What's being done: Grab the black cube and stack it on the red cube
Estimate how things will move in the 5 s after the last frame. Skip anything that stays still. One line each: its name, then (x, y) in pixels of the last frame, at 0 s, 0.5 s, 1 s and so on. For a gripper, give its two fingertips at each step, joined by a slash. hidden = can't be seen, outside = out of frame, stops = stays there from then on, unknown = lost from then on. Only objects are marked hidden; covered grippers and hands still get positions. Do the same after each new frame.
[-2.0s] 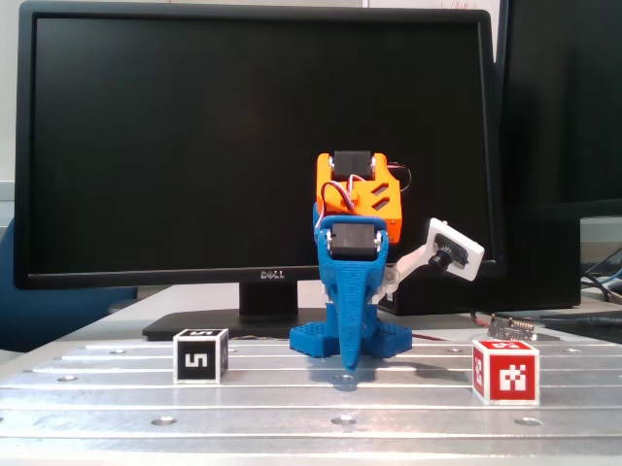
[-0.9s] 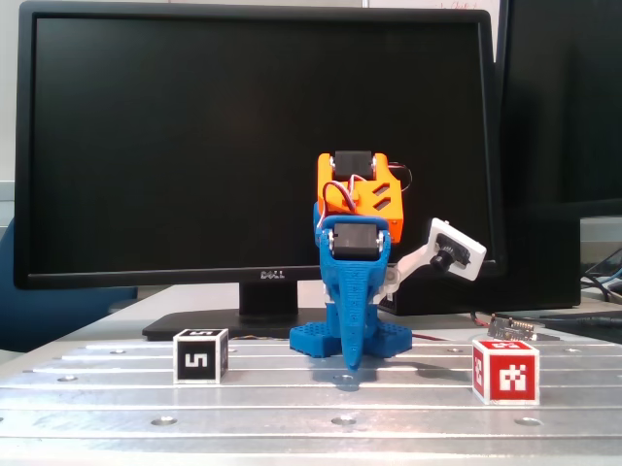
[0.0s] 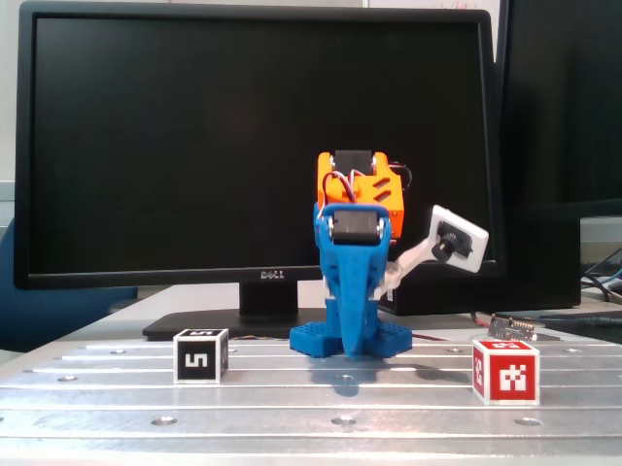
blue robot gripper: (352, 354)/(352, 356) (352, 301)/(352, 300) (292, 278)/(294, 279) (220, 285)/(224, 286) (177, 294)/(183, 295) (167, 307)/(176, 306) (163, 317)/(175, 316) (200, 312)/(210, 310) (192, 317)/(223, 317) (184, 324)/(227, 324) (175, 331)/(232, 330)

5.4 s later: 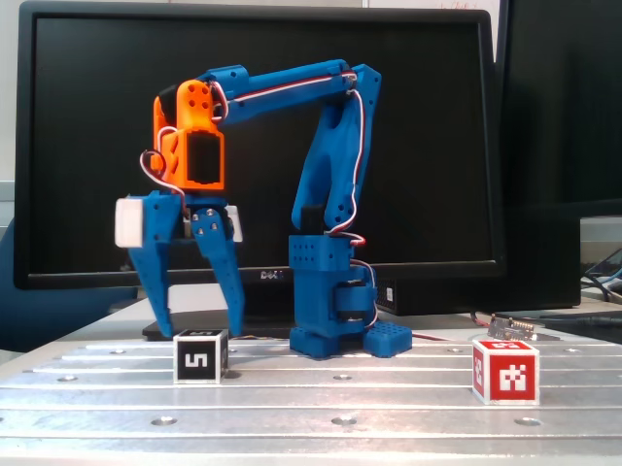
black cube with white markers: (201, 356) (202, 356) (202, 356) (201, 347) (198, 331) (196, 315) (248, 306) (315, 299) (381, 292) (454, 283) (481, 282)
blue robot gripper: (168, 336)/(236, 335) (171, 347)/(239, 346) (175, 358)/(242, 358) (174, 353)/(240, 353) (172, 338)/(235, 338) (170, 322)/(229, 322) (221, 314)/(282, 315) (286, 308)/(350, 310) (351, 302)/(417, 305) (427, 292)/(489, 296) (454, 289)/(517, 295)

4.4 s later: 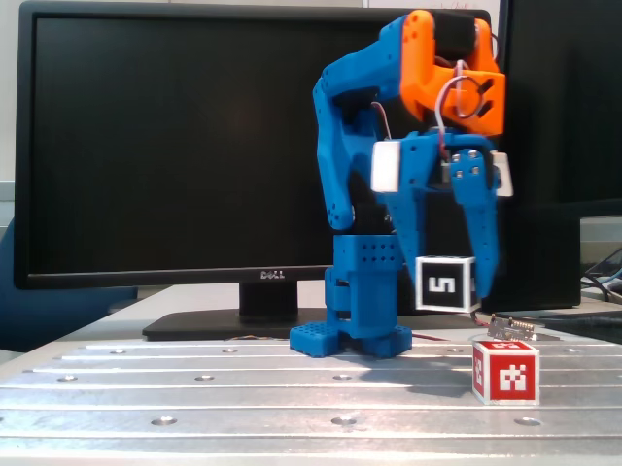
black cube with white markers: (448, 283) (478, 282) (492, 281) (483, 290) (473, 300) (498, 298) (501, 298) (502, 306) (501, 311) (505, 312) (504, 317)
blue robot gripper: (421, 293)/(483, 296) (450, 289)/(514, 295) (468, 285)/(527, 293) (469, 295)/(508, 305) (470, 305)/(489, 317) (494, 303)/(514, 314) (497, 302)/(518, 313) (499, 309)/(519, 320) (497, 315)/(517, 326) (502, 316)/(523, 326) (500, 320)/(520, 332)

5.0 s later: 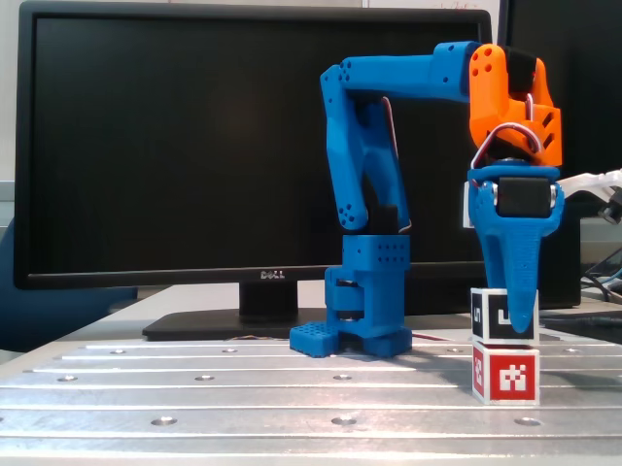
blue robot gripper: (500, 320)/(520, 332) (502, 321)/(524, 333) (502, 321)/(530, 330) (500, 304)/(532, 309) (486, 255)/(520, 247) (425, 264)/(458, 265) (395, 313)/(418, 315) (372, 323)/(386, 325) (349, 323)/(354, 324) (334, 328)/(334, 330) (332, 344)/(332, 346)

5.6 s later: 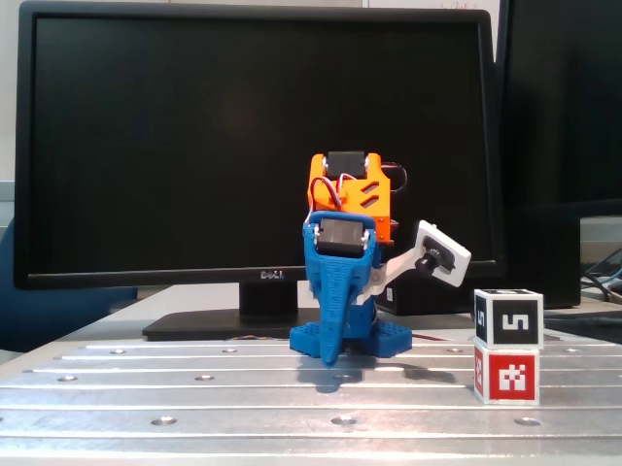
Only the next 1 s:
blue robot gripper: (328, 362)/(328, 366) (336, 363)/(336, 367) (343, 365)/(343, 369)

